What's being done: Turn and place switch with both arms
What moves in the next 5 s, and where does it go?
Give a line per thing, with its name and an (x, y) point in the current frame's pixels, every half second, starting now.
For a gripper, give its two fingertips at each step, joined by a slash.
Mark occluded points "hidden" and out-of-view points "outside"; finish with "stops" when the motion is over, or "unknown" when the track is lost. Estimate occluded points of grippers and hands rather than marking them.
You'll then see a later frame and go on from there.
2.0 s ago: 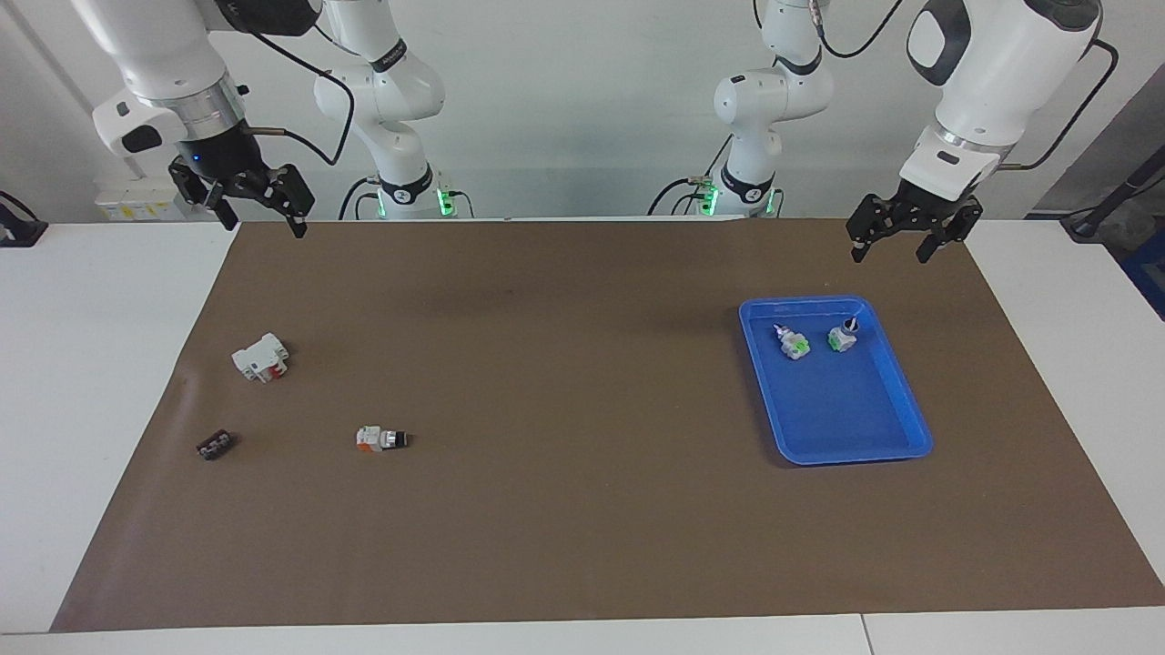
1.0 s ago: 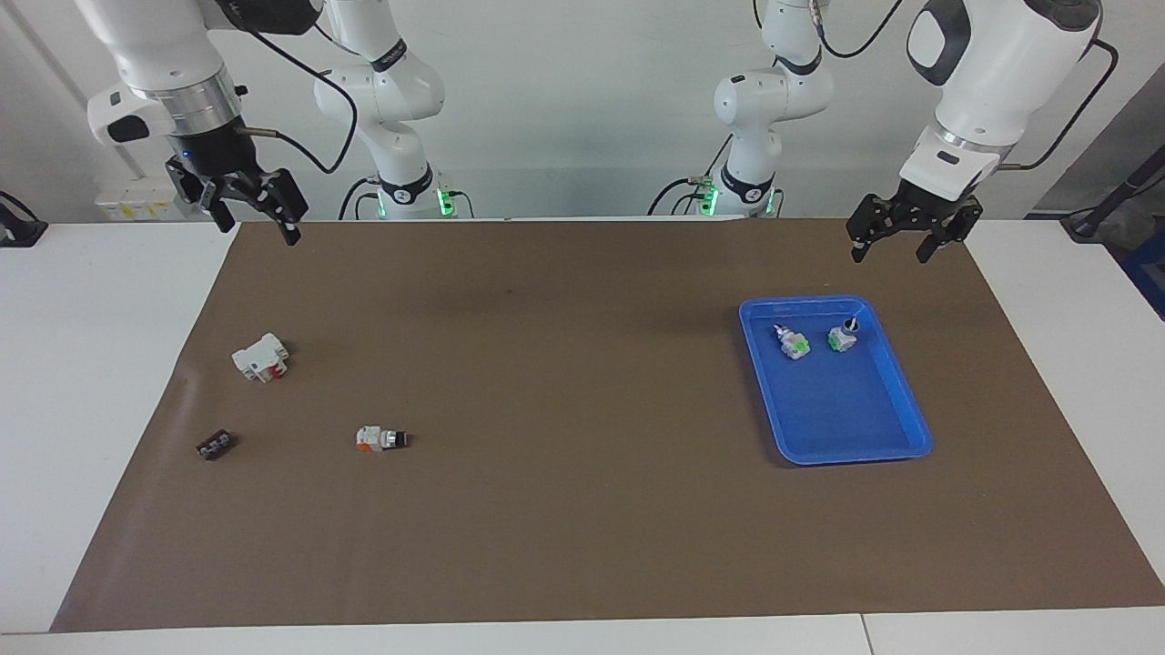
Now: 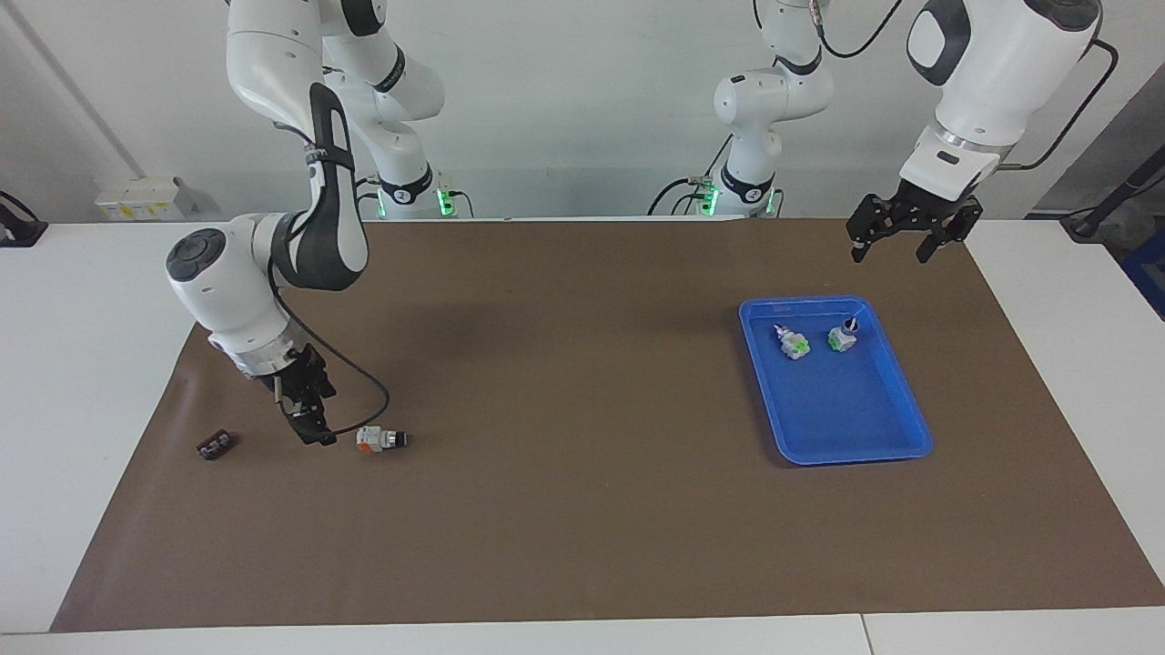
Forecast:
white and orange switch with black knob: (380, 438) (380, 438) (380, 438) (386, 427) (433, 382) (530, 308) (660, 253) (679, 242) stops
robot's left gripper: (858, 260)/(919, 260) (857, 260)/(919, 260) (858, 260)/(919, 260) (857, 260)/(919, 260) (857, 259)/(918, 259) (833, 251)/(892, 254) (750, 230)/(791, 232) (715, 211)/(733, 207) (707, 213)/(719, 211) (676, 223)/(686, 222) (685, 229)/(694, 228)
robot's right gripper: (332, 399)/(332, 442) (369, 408)/(362, 453) (376, 409)/(371, 453) (379, 421)/(378, 442) (429, 376)/(428, 394) (524, 306)/(523, 324) (656, 249)/(659, 266) (672, 239)/(676, 255) stops

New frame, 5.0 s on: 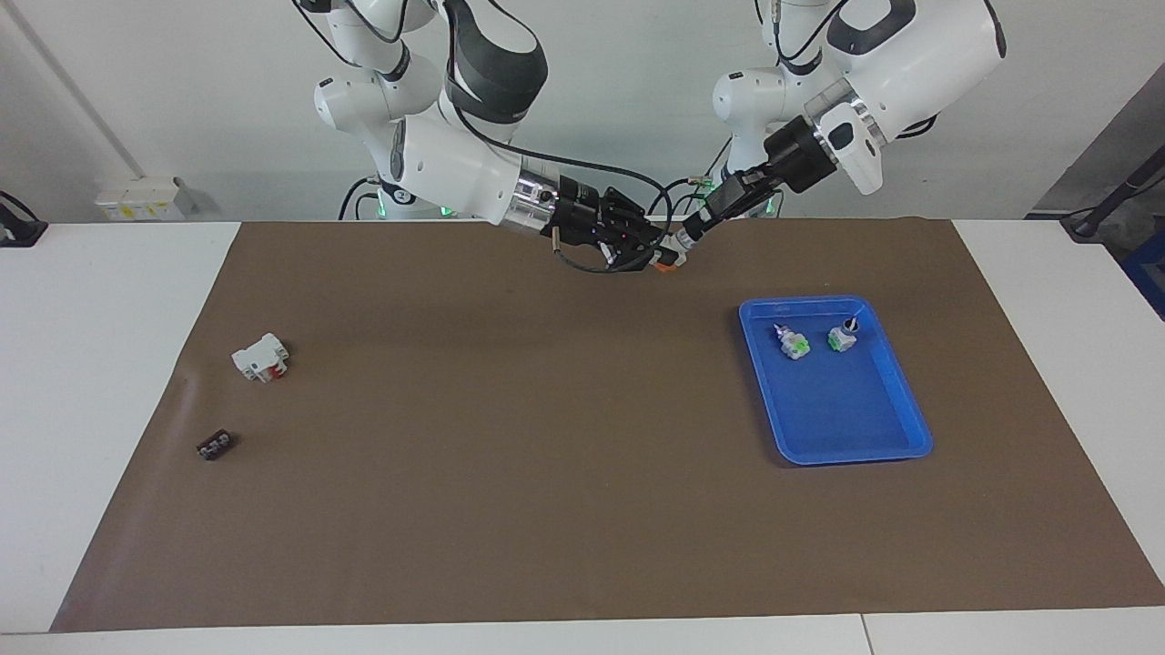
white and orange switch with black knob: (677, 246) (677, 246) (677, 246) (677, 247) (680, 250) (685, 255) (686, 257) (700, 273) (729, 298) (747, 303) (751, 294)
robot's left gripper: (686, 229)/(694, 229) (687, 230)/(691, 230) (688, 229)/(690, 229) (688, 231)/(689, 230) (692, 240)/(691, 236) (699, 245)/(695, 240) (704, 251)/(699, 246) (703, 251)/(699, 247) (756, 289)/(750, 286) (759, 288)/(756, 284) (756, 281)/(757, 277)
robot's right gripper: (671, 243)/(675, 259) (670, 244)/(673, 260) (670, 244)/(673, 259) (670, 244)/(673, 260) (672, 249)/(675, 265) (677, 252)/(679, 267) (679, 255)/(682, 271) (680, 256)/(682, 272) (639, 231)/(650, 269) (485, 316)/(520, 337) (317, 336)/(369, 352)

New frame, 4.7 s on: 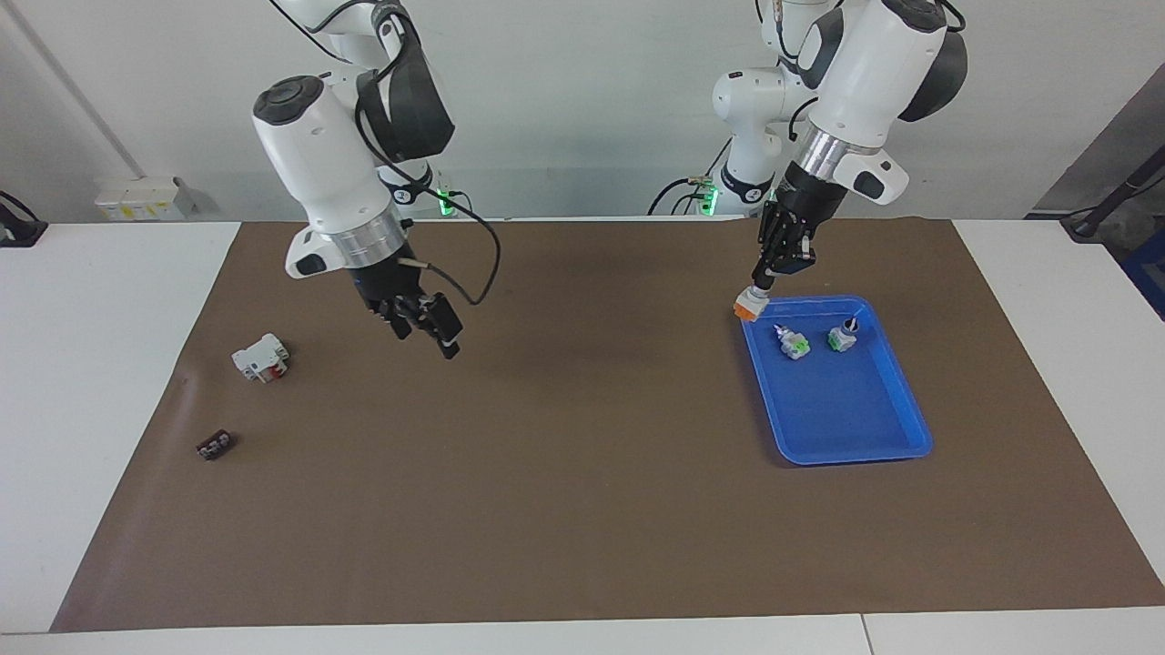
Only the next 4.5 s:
white and orange switch with black knob: (752, 300) (751, 289) (764, 285) (799, 297) (818, 327) (824, 339) (837, 358) (846, 369) stops
robot's left gripper: (759, 285)/(758, 281) (754, 274)/(757, 271) (767, 269)/(771, 267) (808, 281)/(813, 280) (832, 319)/(837, 319) (828, 327)/(834, 327) (825, 311)/(870, 319) (839, 258)/(898, 268) (814, 210)/(876, 217) (824, 224)/(886, 229)
robot's right gripper: (403, 337)/(448, 355) (252, 303)/(308, 315) (231, 249)/(293, 260) (241, 246)/(303, 256) stops

